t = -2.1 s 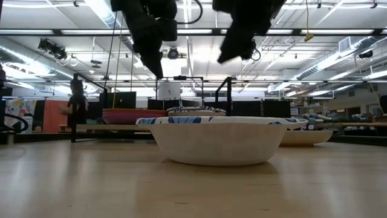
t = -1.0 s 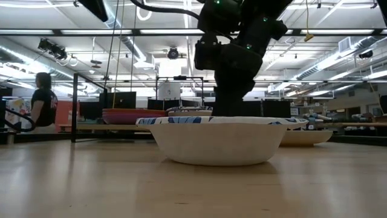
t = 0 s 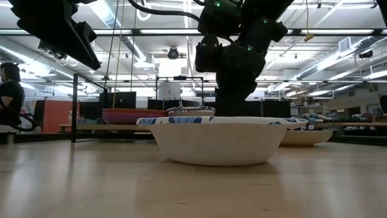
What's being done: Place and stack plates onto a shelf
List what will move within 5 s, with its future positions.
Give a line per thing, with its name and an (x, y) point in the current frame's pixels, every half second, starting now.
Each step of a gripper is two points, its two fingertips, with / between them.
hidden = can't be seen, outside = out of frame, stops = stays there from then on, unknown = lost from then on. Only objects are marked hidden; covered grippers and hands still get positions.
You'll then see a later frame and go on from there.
blue-patterned paper bowl: (221, 140) (221, 139) (212, 138) (192, 133) (175, 106) (173, 79) (182, 74) (186, 76) (190, 78) (193, 87) (192, 93)
robot's right gripper: (216, 123)/(216, 126) (220, 128)/(220, 130) (217, 127)/(217, 128) (212, 124)/(212, 124) (192, 92)/(192, 93) (188, 62)/(188, 62) (205, 69)/(205, 69) (210, 72)/(210, 72) (208, 71)/(209, 72) (209, 77)/(209, 77) (209, 83)/(210, 83)

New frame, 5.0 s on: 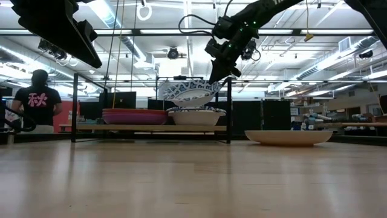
blue-patterned paper bowl: (192, 93) (192, 95) (194, 101) (195, 108) (196, 113) stops
robot's right gripper: (209, 83)/(210, 83) (210, 83)/(211, 84) (209, 83)/(213, 85) (208, 82)/(213, 85) (211, 80)/(216, 83) (223, 73)/(227, 76) (242, 77)/(245, 80) (260, 83)/(261, 86) (287, 104)/(290, 106) (298, 129)/(301, 130) (302, 141)/(305, 141)

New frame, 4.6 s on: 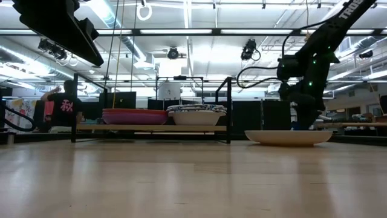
beige plate: (288, 137) (291, 134) (294, 131) (289, 131) (284, 131) (254, 116) (220, 98) (207, 83) (203, 78) (199, 73) (192, 74)
robot's left gripper: (101, 63)/(94, 58) (101, 63)/(94, 58) (101, 63)/(94, 58) (101, 63)/(94, 58) (114, 55)/(111, 50) (133, 55)/(133, 49) (151, 56)/(155, 50) (159, 56)/(164, 51) (160, 55)/(165, 49) (159, 58)/(165, 52) (159, 62)/(161, 60)
robot's right gripper: (299, 132)/(302, 133) (303, 142)/(306, 143) (302, 141)/(302, 141) (294, 131)/(294, 131) (288, 129)/(289, 129) (265, 120)/(265, 120) (243, 100)/(244, 100) (234, 85)/(235, 86) (234, 83)/(234, 83) (230, 77)/(230, 78) (227, 76)/(229, 77)

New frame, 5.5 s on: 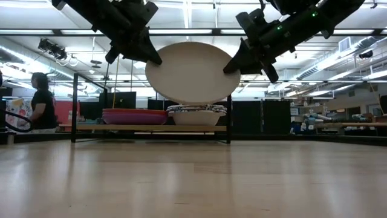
beige plate: (193, 73) (193, 70) (185, 74) (179, 60) (160, 25) (149, 40) (135, 66) (132, 87) (133, 98) (133, 101) (134, 103)
robot's left gripper: (160, 62)/(161, 61) (160, 61)/(161, 60) (154, 71)/(154, 70) (151, 69)/(152, 69) (144, 38)/(144, 37) (135, 37)/(136, 36) (117, 58)/(118, 58) (116, 77)/(116, 77) (117, 91)/(117, 91) stops
robot's right gripper: (224, 72)/(226, 75) (221, 67)/(227, 75) (218, 41)/(221, 50) (236, 2)/(236, 13) (240, 14)/(240, 24) (239, 19)/(239, 28) stops

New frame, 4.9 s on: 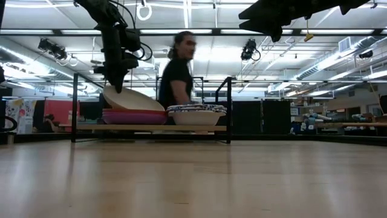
beige plate: (134, 101) (135, 110) stops
robot's left gripper: (118, 92)/(119, 92) (117, 92)/(121, 91) (117, 92)/(122, 91) (124, 91)/(129, 90) (143, 79)/(146, 77) (173, 45)/(175, 41) (180, 68)/(180, 62) (184, 65)/(184, 58) stops
robot's right gripper: (239, 19)/(239, 28) (239, 19)/(239, 28) (239, 19)/(239, 28) (239, 19)/(239, 28) (240, 21)/(240, 30) (257, 26)/(252, 37) (332, 28)/(318, 49) outside outside outside outside

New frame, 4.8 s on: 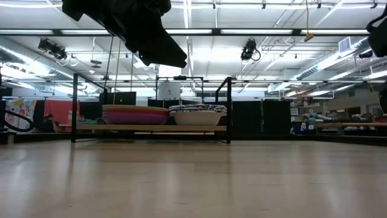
blue-patterned paper bowl: hidden hidden hidden hidden hidden hidden hidden (307, 61) (255, 40) (227, 23) (213, 11)
robot's left gripper: (184, 65)/(184, 58) (184, 65)/(184, 58) (184, 65)/(184, 58) (184, 65)/(184, 58) (184, 65)/(184, 58) (185, 61)/(184, 55) (165, 28)/(162, 21) (130, 13)/(123, 5) (103, 25)/(94, 17) (92, 32)/(82, 25) (92, 35)/(83, 29)
robot's right gripper: outside outside outside outside outside outside outside (305, 74)/(305, 74) (261, 52)/(261, 52) (238, 27)/(238, 28) (233, 11)/(233, 11)

